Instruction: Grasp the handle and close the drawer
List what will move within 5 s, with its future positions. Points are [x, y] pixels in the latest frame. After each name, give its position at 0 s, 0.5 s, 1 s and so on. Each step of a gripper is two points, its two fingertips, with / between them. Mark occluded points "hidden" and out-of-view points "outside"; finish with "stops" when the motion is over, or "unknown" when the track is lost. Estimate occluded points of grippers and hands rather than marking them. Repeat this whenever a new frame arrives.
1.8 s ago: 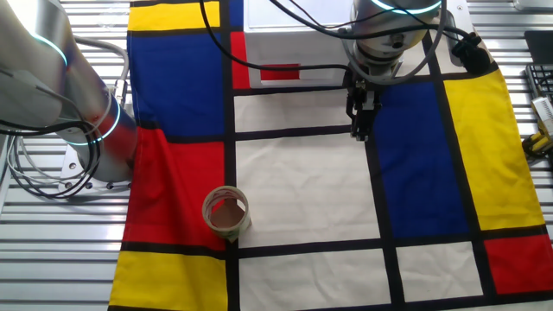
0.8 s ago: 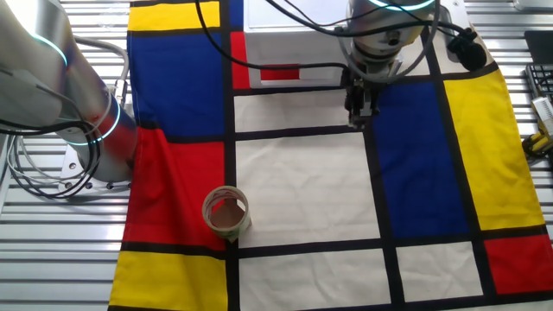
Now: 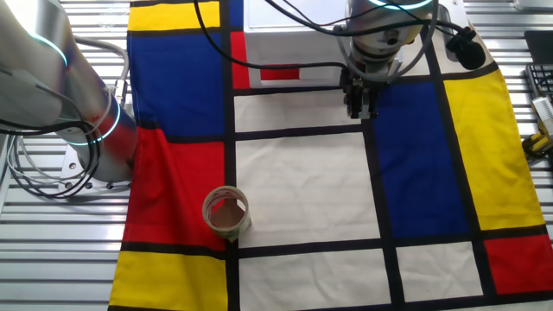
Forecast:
gripper: [352, 113]/[352, 113] [352, 112]/[352, 112] [351, 112]/[351, 112] [351, 112]/[351, 112] [351, 111]/[351, 111] [350, 111]/[350, 111] [351, 111]/[351, 111] [351, 110]/[351, 110] [351, 110]/[351, 110] [357, 116]/[357, 116] [396, 120]/[396, 120]

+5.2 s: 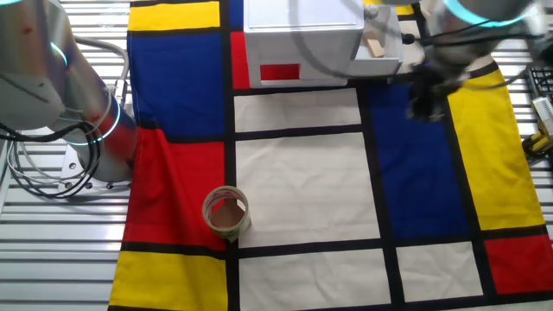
gripper: [412, 114]/[412, 114] [441, 84]/[441, 84] [439, 59]/[439, 59] [435, 50]/[435, 50] [433, 45]/[433, 45] [429, 38]/[429, 38] [424, 32]/[424, 32] [420, 26]/[420, 26] [414, 22]/[414, 22] stops

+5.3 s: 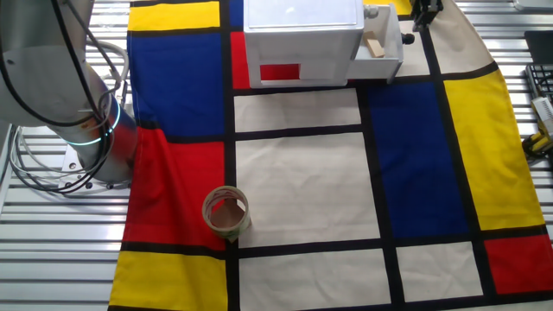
gripper: [412, 20]/[414, 26] [411, 18]/[414, 31] [411, 21]/[413, 34] [409, 25]/[412, 38] [410, 27]/[412, 40] [408, 30]/[411, 43] [407, 33]/[410, 45] [407, 34]/[409, 47] stops

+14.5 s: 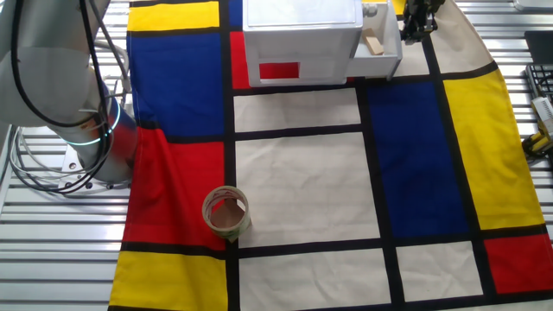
white drawer with black knob: [353, 44] [354, 45] [354, 45] [353, 45] [354, 45] [353, 45] [353, 45] [351, 44] [348, 45] [343, 46] [340, 46]
gripper: [404, 34]/[406, 41] [404, 34]/[406, 41] [404, 34]/[407, 41] [403, 35]/[406, 42] [404, 34]/[407, 41] [404, 35]/[406, 42] [404, 34]/[406, 41] [402, 34]/[405, 41] [399, 34]/[401, 41] [395, 35]/[397, 42] [392, 36]/[394, 43]

